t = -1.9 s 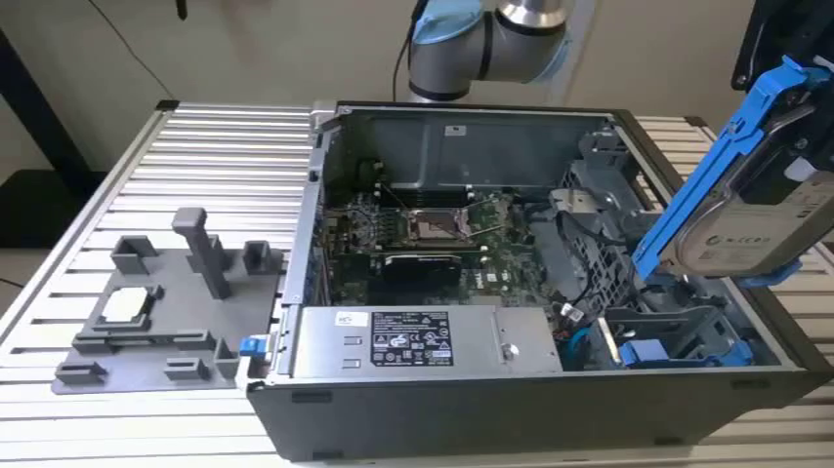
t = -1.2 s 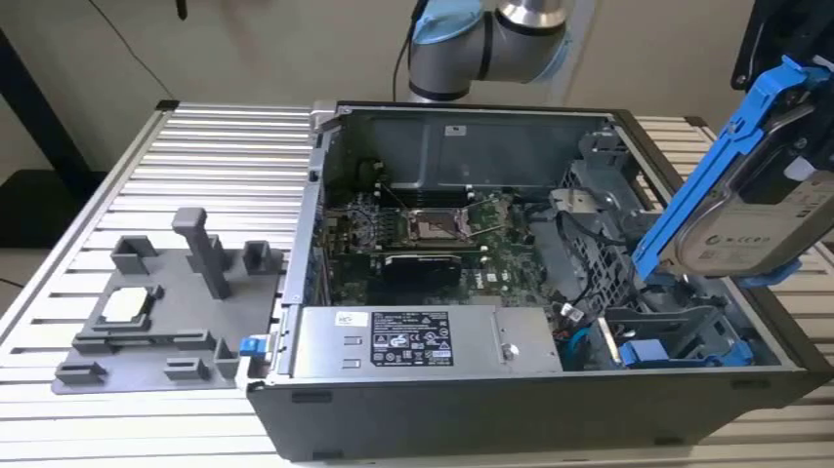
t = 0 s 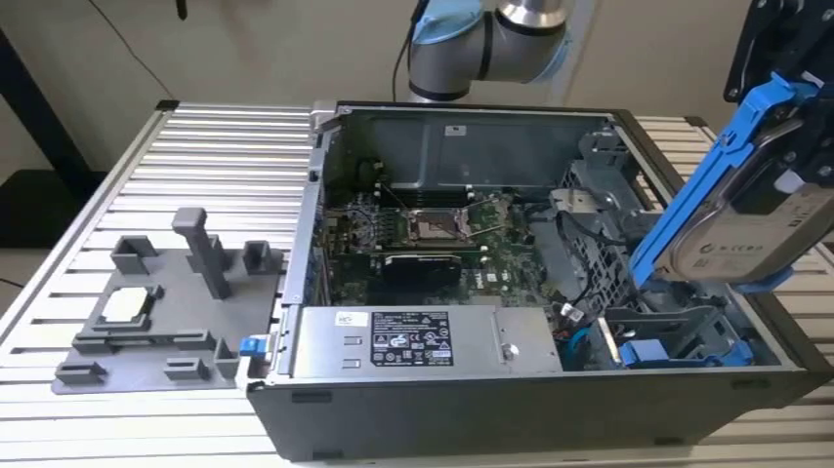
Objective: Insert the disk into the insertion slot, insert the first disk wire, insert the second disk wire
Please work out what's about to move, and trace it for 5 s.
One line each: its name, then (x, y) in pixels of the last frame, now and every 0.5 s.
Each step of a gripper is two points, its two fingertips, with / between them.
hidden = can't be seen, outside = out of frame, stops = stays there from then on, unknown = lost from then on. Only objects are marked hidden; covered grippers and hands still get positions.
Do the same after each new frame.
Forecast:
hard disk in blue caddy: (768, 192) (764, 200) (760, 206) (757, 212) (753, 218) (749, 225) (745, 231) (741, 237) (738, 243) (734, 250) (730, 256)
gripper: (726, 186)/(748, 210) (722, 194)/(743, 218) (718, 200)/(739, 224) (715, 206)/(735, 230) (711, 212)/(731, 236) (709, 219)/(728, 243) (706, 224)/(725, 249) (702, 231)/(720, 255) (700, 236)/(718, 260) (700, 239)/(717, 263) (696, 246)/(713, 270)

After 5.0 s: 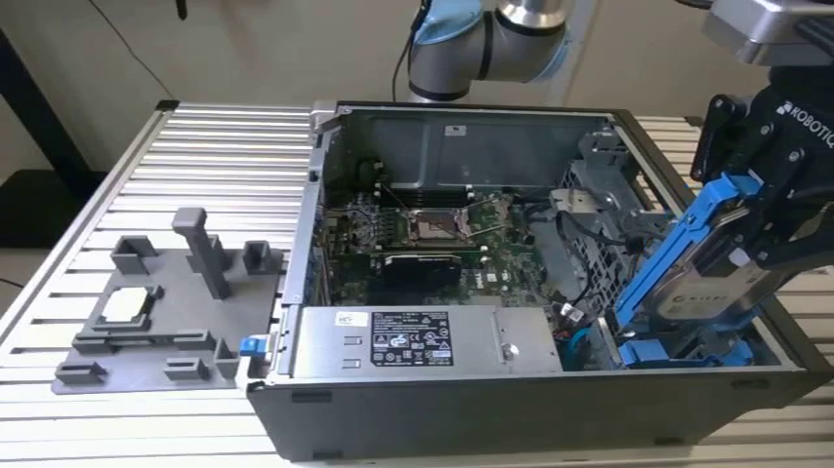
hard disk in blue caddy: (730, 256) (726, 262) (722, 267) (718, 273) (714, 279) (710, 284) (705, 290) (700, 296) (697, 300) (694, 303) (692, 306)
gripper: (696, 246)/(713, 270) (692, 252)/(709, 276) (688, 257)/(705, 281) (684, 262)/(700, 286) (679, 267)/(695, 291) (674, 274)/(689, 298) (669, 281)/(683, 305) (663, 288)/(677, 311) (659, 294)/(672, 317) (655, 299)/(668, 322) (653, 301)/(666, 325)

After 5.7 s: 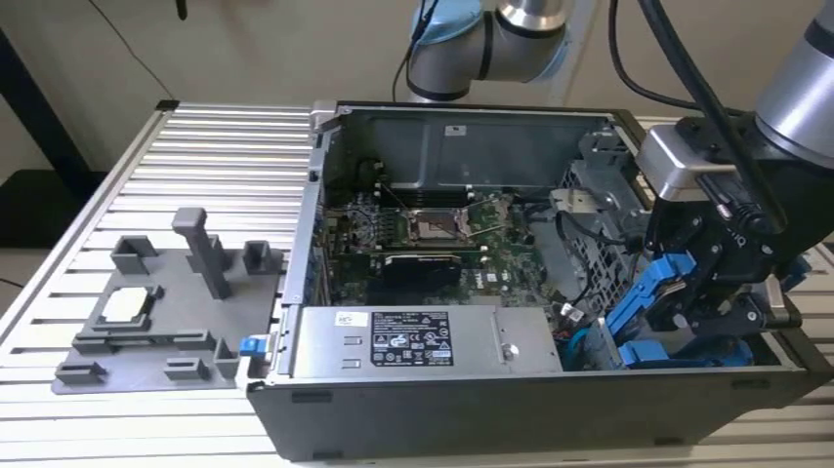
hard disk in blue caddy: (688, 311) (679, 325) (667, 342) stops
gripper: (652, 303)/(664, 326) (649, 297)/(668, 331) (651, 287)/(676, 331) (656, 280)/(682, 323) (658, 278)/(684, 322) (672, 276)/(700, 320) (687, 272)/(715, 315) (692, 265)/(720, 308) (694, 262)/(722, 304) stops

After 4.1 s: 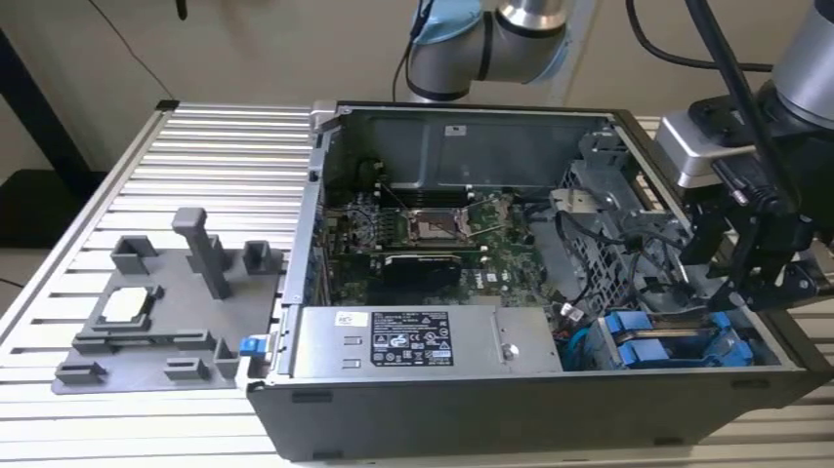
gripper: (694, 261)/(722, 304) (697, 260)/(724, 302) (699, 260)/(727, 302) (704, 260)/(732, 302) (710, 260)/(739, 301) (715, 259)/(745, 299) (719, 255)/(749, 295) (718, 250)/(748, 288) stops

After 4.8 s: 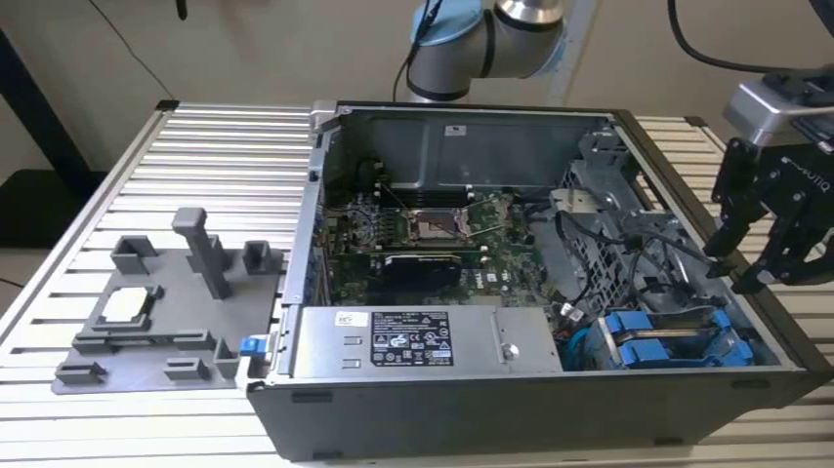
gripper: (716, 251)/(745, 287) (720, 258)/(739, 282) (720, 258)/(739, 282) (719, 258)/(738, 282) (718, 258)/(738, 282) (721, 262)/(734, 278) (724, 266)/(731, 275) (718, 267)/(724, 275) (707, 273)/(713, 282) (710, 286)/(717, 294) (713, 293)/(720, 301)

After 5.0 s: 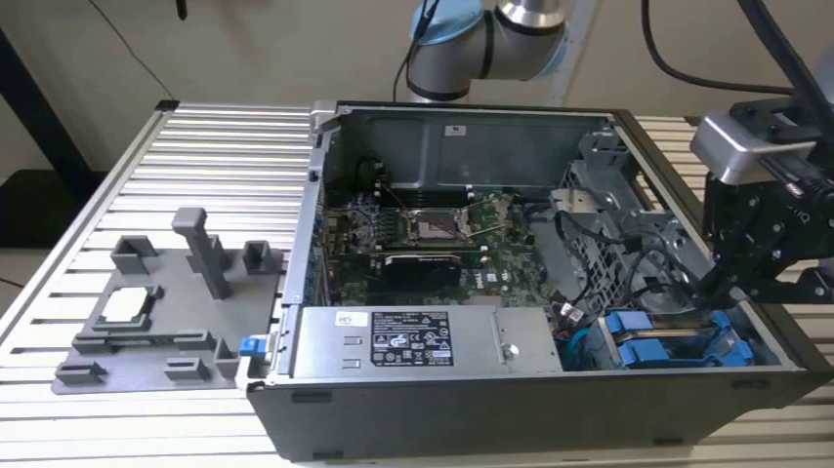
gripper: (713, 293)/(720, 301) (712, 293)/(719, 302) (712, 294)/(718, 303) (711, 295)/(718, 303) (709, 296)/(716, 305) (706, 298)/(712, 307) (701, 296)/(707, 305) stops

